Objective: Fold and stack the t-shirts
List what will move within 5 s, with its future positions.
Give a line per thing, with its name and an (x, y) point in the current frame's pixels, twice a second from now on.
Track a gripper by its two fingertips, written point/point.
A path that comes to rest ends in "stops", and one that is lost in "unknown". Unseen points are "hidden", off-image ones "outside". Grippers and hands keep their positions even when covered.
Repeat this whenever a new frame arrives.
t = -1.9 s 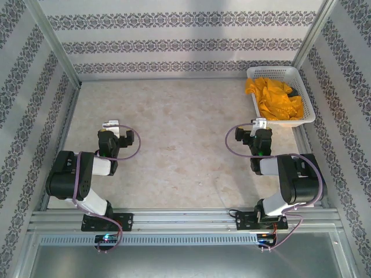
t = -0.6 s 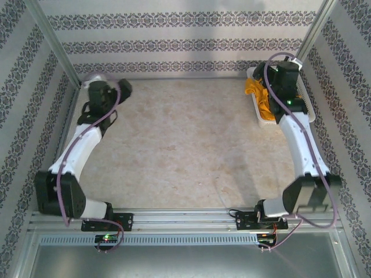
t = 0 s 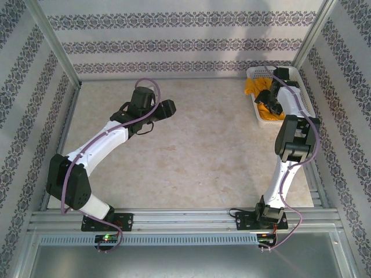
orange t-shirt: (276, 100) (275, 100) (242, 113) (210, 127) (184, 138) (184, 138) (184, 138) (183, 136) (181, 134) (167, 147) (161, 152)
robot's left gripper: (160, 111)/(173, 107) (158, 109)/(169, 105) (152, 111)/(163, 107) (120, 116)/(134, 109) (120, 126)/(134, 120) (159, 136)/(169, 127) (169, 129)/(171, 127) (165, 102)/(165, 102) (151, 108)/(152, 107) (109, 149)/(109, 149) (110, 162)/(110, 162)
robot's right gripper: (260, 103)/(274, 111) (272, 101)/(272, 101) (268, 18)/(269, 18) (151, 62)/(158, 62) (183, 105)/(193, 108) (218, 118)/(228, 124) (220, 123)/(230, 128) (223, 120)/(232, 125) (224, 118)/(233, 125) (226, 126)/(234, 134) (219, 122)/(225, 129)

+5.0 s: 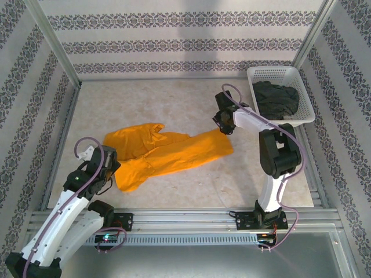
orange t-shirt: (161, 152) (161, 152) (161, 152) (166, 140) (167, 105) (163, 59) (169, 99) (171, 115) (171, 116) (171, 122) (170, 131)
robot's left gripper: (110, 162)/(110, 162) (111, 161)/(111, 161) (111, 161)/(112, 161) (114, 151)/(114, 151) (107, 84)/(107, 84) (74, 22)/(74, 22) (103, 143)/(107, 132) (120, 149)/(123, 144) (132, 144)/(134, 141) (126, 157)/(127, 154) (119, 166)/(123, 160)
robot's right gripper: (219, 121)/(225, 129) (220, 126)/(224, 131) (224, 131)/(224, 131) (229, 109)/(229, 110) (237, 48)/(237, 48) (270, 17)/(270, 18) (250, 132)/(256, 140) (238, 132)/(243, 136) (231, 130)/(236, 133) (226, 142)/(231, 144) (230, 154)/(237, 158)

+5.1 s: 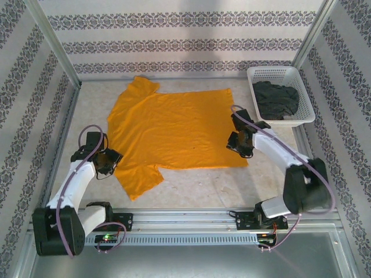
orange t-shirt: (170, 133) (169, 133) (169, 133) (169, 133) (169, 133) (170, 134) (172, 138) (173, 128) (172, 123) stops
robot's left gripper: (116, 166)/(121, 159) (125, 197)/(132, 191) (130, 201)/(133, 199) (124, 194)/(124, 193) (123, 194)/(123, 194) (122, 191)/(122, 190) (124, 180)/(124, 180) (128, 136)/(128, 136) (123, 124)/(123, 124) (122, 120)/(122, 120) (120, 116)/(120, 116)
robot's right gripper: (231, 148)/(238, 151) (232, 153)/(240, 157) (235, 160)/(243, 164) (247, 166)/(253, 172) (244, 164)/(248, 169) (246, 166)/(247, 167) (247, 172)/(247, 172) (243, 146)/(244, 147) (243, 136)/(243, 137) (242, 131)/(242, 131) (241, 128)/(241, 128)

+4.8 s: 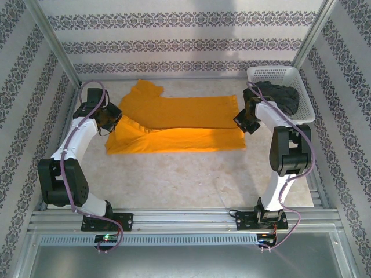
orange t-shirt: (172, 122) (172, 121) (172, 121) (172, 121) (172, 121) (173, 134) (172, 146) stops
robot's left gripper: (119, 118)/(119, 117) (120, 120)/(120, 120) (107, 133)/(113, 124) (108, 157)/(113, 149) (110, 152)/(110, 152) (104, 155)/(104, 155) (98, 177)/(103, 169) (130, 168)/(135, 158) (141, 163)/(142, 161) (143, 157)/(145, 155) (154, 146)/(154, 146)
robot's right gripper: (242, 129)/(242, 129) (240, 124)/(240, 124) (240, 125)/(246, 130) (239, 147)/(246, 153) (240, 143)/(242, 144) (244, 158)/(244, 158) (244, 172)/(251, 176) (205, 152)/(213, 154) (201, 149)/(209, 152) (201, 150)/(209, 152) (204, 148)/(212, 151)

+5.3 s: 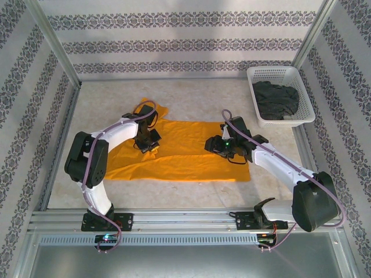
orange t-shirt: (172, 148) (172, 148) (172, 148) (170, 149) (164, 153) (160, 158) stops
robot's left gripper: (156, 148)/(156, 148) (156, 145)/(156, 145) (153, 145)/(161, 140) (130, 158)/(133, 155) (117, 171)/(119, 167) (113, 138)/(118, 132) (122, 106)/(128, 103) (127, 108)/(133, 105) (130, 109)/(130, 109) (131, 112)/(131, 112) (133, 117)/(133, 117)
robot's right gripper: (206, 147)/(213, 150) (206, 149)/(213, 152) (206, 150)/(213, 153) (222, 166)/(228, 170) (215, 175)/(221, 177) (202, 141)/(210, 144) (203, 116)/(210, 120) (209, 119)/(216, 123) (212, 123)/(219, 127) (232, 125)/(238, 130) (228, 129)/(234, 132)

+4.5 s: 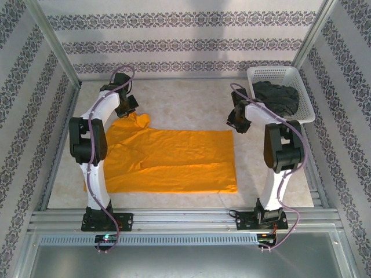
orange t-shirt: (160, 159) (160, 159) (160, 158) (160, 161) (161, 166) (161, 170) (161, 171) (161, 171) (161, 171) (161, 167) (164, 154)
robot's left gripper: (131, 112)/(131, 112) (133, 117)/(133, 117) (131, 115)/(131, 115) (116, 123)/(116, 123) (98, 150)/(98, 150) (98, 172)/(98, 172) (102, 184)/(102, 183) (104, 184)/(104, 183) (105, 188)/(107, 185) (107, 162)/(111, 158) (103, 153)/(104, 151)
robot's right gripper: (232, 125)/(238, 130) (228, 129)/(234, 132) (229, 130)/(229, 130) (224, 130)/(225, 130) (232, 150)/(233, 150) (234, 155)/(234, 155) (233, 165)/(236, 166) (228, 163)/(233, 164) (223, 161)/(228, 163) (218, 160)/(222, 162) (219, 155)/(222, 156)

